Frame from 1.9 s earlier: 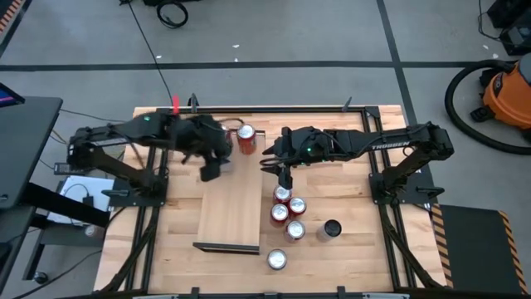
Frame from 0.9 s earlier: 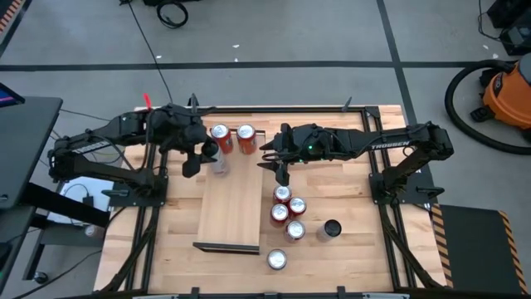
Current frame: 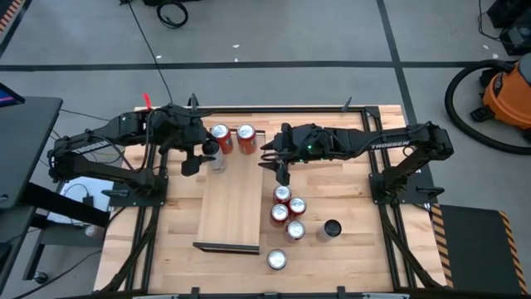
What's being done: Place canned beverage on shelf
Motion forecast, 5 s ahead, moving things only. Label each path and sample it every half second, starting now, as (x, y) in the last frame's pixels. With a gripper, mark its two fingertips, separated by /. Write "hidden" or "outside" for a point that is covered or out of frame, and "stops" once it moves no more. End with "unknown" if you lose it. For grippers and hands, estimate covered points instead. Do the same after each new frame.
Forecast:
robot's left gripper: (215, 139)/(215, 159) (214, 122)/(217, 144) (213, 106)/(223, 124) (217, 108)/(226, 123) (217, 103)/(226, 119) (218, 104)/(226, 124) (218, 103)/(225, 125) (219, 105)/(226, 125) (219, 107)/(226, 124) (220, 110)/(226, 128) (221, 111)/(226, 130)
robot's right gripper: (258, 164)/(261, 149) (276, 172)/(276, 157) (323, 216)/(312, 198) (331, 214)/(339, 199) (323, 219)/(336, 208) (323, 232)/(339, 224) (327, 235)/(336, 222) (338, 233)/(331, 217) (347, 229)/(333, 211) (349, 231)/(348, 207) (334, 231)/(350, 216)

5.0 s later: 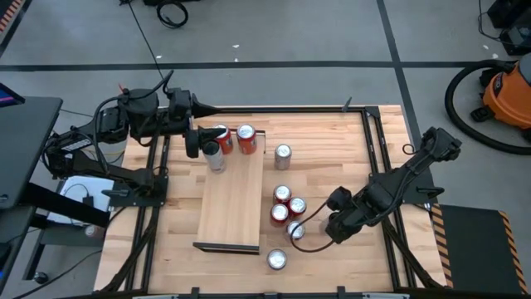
tall silver can with black top: (330, 226) hidden hidden hidden hidden hidden (286, 159) (283, 158) (282, 156) (283, 150) (284, 139)
robot's left gripper: (221, 111)/(226, 130) (221, 112)/(226, 130) (220, 113)/(226, 132) (221, 116)/(225, 134) (241, 135)/(245, 153) (264, 150)/(267, 170) (274, 160)/(276, 178) (273, 164)/(274, 178) (266, 163)/(268, 178) (269, 156)/(271, 172) (281, 143)/(284, 158)
robot's right gripper: (334, 231)/(350, 216) (327, 225)/(345, 213) (328, 230)/(342, 219) (334, 220)/(341, 207) (323, 175)/(327, 160) (302, 167)/(302, 150) (290, 170)/(288, 153) (290, 169)/(288, 151) (307, 158)/(307, 136) (305, 162)/(306, 142) (287, 145)/(290, 125)

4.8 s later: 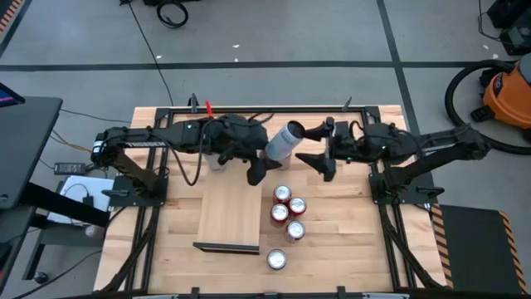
tall silver can with black top: (285, 141) (284, 135) (284, 129) (281, 126) (266, 136) (252, 146) (241, 154) (244, 158) stops
robot's left gripper: (277, 150)/(280, 165) (284, 139)/(287, 154) (287, 135)/(291, 150) (287, 132)/(291, 151) (253, 124)/(259, 147) (228, 124)/(232, 144) (212, 120)/(217, 138) (211, 119)/(216, 138) (211, 119)/(216, 138) (212, 119)/(216, 137) (215, 127)/(220, 144)
robot's right gripper: (294, 153)/(296, 133) (280, 136)/(283, 116) (279, 122)/(279, 105) (276, 122)/(275, 107) (265, 137)/(266, 121) (240, 149)/(241, 133) (229, 158)/(233, 142) (234, 161)/(238, 145) (237, 160)/(241, 145) (238, 160)/(243, 140) (255, 151)/(260, 130)

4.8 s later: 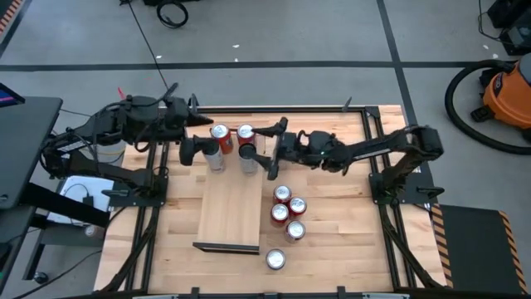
robot's left gripper: (213, 123)/(218, 141) (219, 132)/(224, 148) (194, 135)/(201, 150) (176, 144)/(189, 157) (189, 152)/(201, 163) (197, 154)/(209, 163) (199, 152)/(211, 161) (191, 144)/(201, 155) (187, 132)/(196, 143) stops
robot's right gripper: (246, 152)/(251, 130) (271, 156)/(274, 135) (283, 163)/(284, 142) (282, 161)/(284, 139) (282, 161)/(284, 139) (282, 161)/(284, 140) (282, 162)/(284, 140) (283, 161)/(286, 141) (282, 157)/(286, 140) (286, 158)/(289, 140) (288, 153)/(291, 136)

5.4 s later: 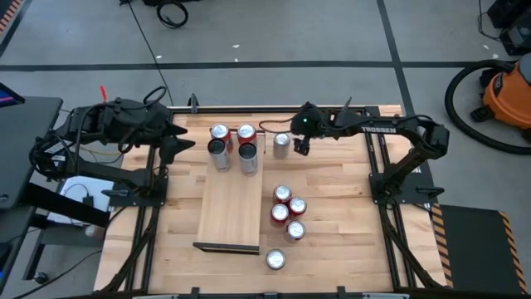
slim silver can: (281, 146) (280, 146) (283, 149) (286, 151) (287, 151) (287, 149) (293, 147) (299, 149) (306, 150) (312, 152) (311, 151)
robot's left gripper: (188, 132)/(195, 144) (189, 133)/(196, 145) (189, 133)/(196, 145) (192, 132)/(200, 143) (194, 132)/(202, 144) (194, 125)/(201, 142) stops
robot's right gripper: (293, 140)/(299, 124) (275, 136)/(284, 121) (272, 145)/(282, 130) (282, 157)/(282, 143) (283, 153)/(285, 136) (279, 142)/(292, 130) (286, 137)/(301, 126) (303, 129)/(319, 120) (311, 127)/(324, 115) (305, 136)/(319, 127) (302, 148)/(318, 139)

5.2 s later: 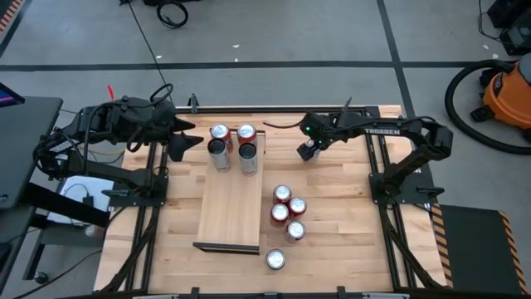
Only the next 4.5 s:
slim silver can: (311, 151) (310, 156) (306, 168) (307, 168) (308, 168) (308, 168) (308, 168) (307, 168) (306, 164) (304, 158)
robot's left gripper: (195, 127)/(204, 139) (197, 128)/(206, 139) (202, 130)/(210, 142) (203, 130)/(209, 145) (203, 131)/(209, 147) (203, 132)/(209, 146) (202, 129)/(210, 143) (206, 122)/(213, 139) (207, 128)/(212, 145) (210, 130)/(214, 148)
robot's right gripper: (304, 152)/(318, 142) (306, 162)/(312, 149) (312, 174)/(307, 158) (302, 173)/(303, 154) (303, 169)/(305, 150) (311, 169)/(314, 150) (309, 171)/(313, 152) (303, 173)/(307, 155) (298, 170)/(301, 156) (294, 161)/(297, 145)

